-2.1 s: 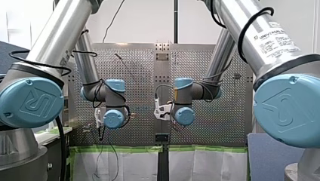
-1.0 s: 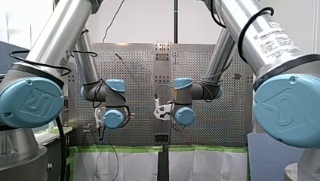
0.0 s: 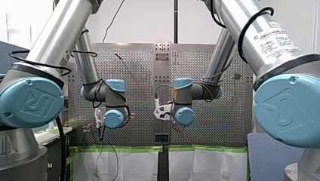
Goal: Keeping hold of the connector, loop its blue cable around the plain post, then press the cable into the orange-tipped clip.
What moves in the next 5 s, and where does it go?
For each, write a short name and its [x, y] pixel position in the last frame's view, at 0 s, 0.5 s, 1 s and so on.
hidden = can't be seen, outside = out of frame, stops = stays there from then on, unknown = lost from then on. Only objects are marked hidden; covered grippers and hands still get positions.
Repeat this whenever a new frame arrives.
robot's right gripper: [172, 107] [172, 107] [172, 107] [172, 107] [172, 107] [172, 107] [172, 107] [172, 107] [173, 110] [176, 131] [178, 133]

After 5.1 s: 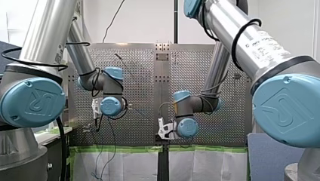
blue cable with connector: [114, 134] [114, 127] [114, 116] [110, 106] [106, 100] [104, 99] [100, 99] [98, 101] [99, 103] [102, 104] [104, 105]
robot's left gripper: [123, 104] [121, 88] [119, 69] [114, 47] [110, 35] [108, 39] [104, 47] [97, 57] [102, 63] [104, 69] [108, 75]
robot's right gripper: [178, 130] [171, 110] [167, 86] [165, 59] [163, 42] [159, 45] [158, 42] [155, 42] [155, 63] [157, 79] [155, 93]

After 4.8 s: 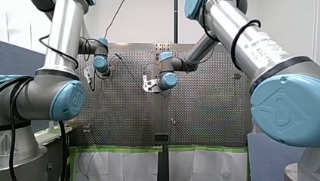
blue cable with connector: [103, 105] [106, 104] [109, 104] [112, 104] [116, 104] [119, 105] [120, 105] [121, 105] [121, 104] [121, 102] [120, 99]
robot's right gripper: [156, 89] [153, 97] [155, 116] [161, 130] [170, 144] [180, 162] [187, 177] [188, 166] [190, 159] [188, 142] [189, 126]

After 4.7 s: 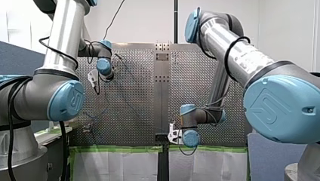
robot's left gripper: [110, 76] [110, 77] [110, 77] [110, 77] [110, 78] [105, 79] [104, 77] [107, 75] [108, 74] [107, 68] [107, 52]
robot's right gripper: [188, 136] [190, 120] [190, 116] [192, 125] [193, 132] stops

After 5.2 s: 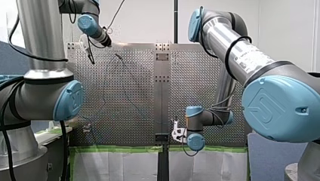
robot's left gripper: [108, 43] [113, 34] [121, 38] [120, 50] [117, 50] [111, 50] [106, 49] [111, 46] [121, 47] [126, 55] [128, 61]

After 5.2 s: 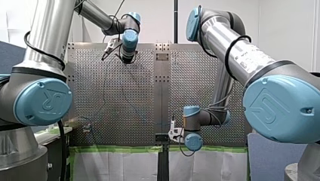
robot's left gripper: [128, 61] [127, 70] [126, 78] [121, 80] [121, 89] [125, 98] [128, 103] [131, 108] [136, 114] [142, 123] [151, 128]

